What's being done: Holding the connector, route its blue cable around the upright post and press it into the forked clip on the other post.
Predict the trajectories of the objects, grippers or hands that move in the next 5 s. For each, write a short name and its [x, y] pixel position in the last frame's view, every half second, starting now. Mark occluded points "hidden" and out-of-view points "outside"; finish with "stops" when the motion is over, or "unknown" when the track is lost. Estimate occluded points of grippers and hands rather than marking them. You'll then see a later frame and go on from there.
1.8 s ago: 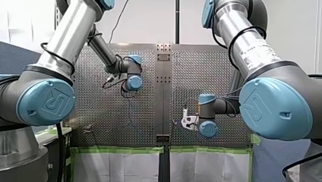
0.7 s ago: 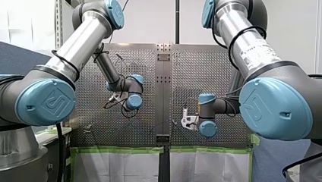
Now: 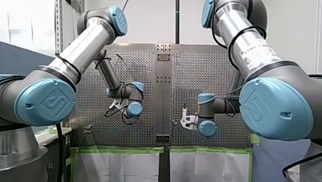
robot's left gripper: [129, 114] [129, 119] [130, 126] [137, 126] [140, 127] [147, 132] [155, 131] [157, 131] [144, 131] [135, 131] [138, 130]

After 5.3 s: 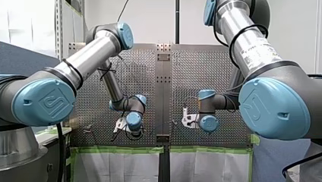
robot's left gripper: [138, 133] [142, 138] [140, 136] [144, 134] [151, 133] [155, 134] [158, 133] [160, 131] [158, 128] [156, 123] [158, 125]
robot's right gripper: [199, 118] [199, 118] [202, 118] [202, 118] [202, 118] [202, 119] [202, 119] [199, 119] [198, 127] [198, 126] [194, 124]

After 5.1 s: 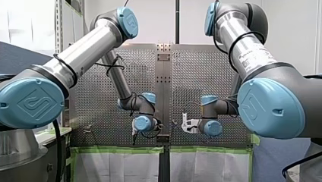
robot's right gripper: [194, 124] [191, 124] [189, 124] [189, 125] [191, 126] [192, 129] stops

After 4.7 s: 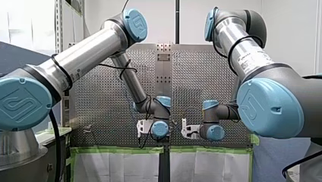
robot's left gripper: [160, 125] [161, 127] [164, 132] [165, 131] [164, 129] [164, 129] [166, 129] stops
robot's right gripper: [191, 130] [194, 130] [196, 128] [198, 127] [200, 126] [201, 126] [201, 126] [200, 126] [200, 126] [202, 126] [204, 126]

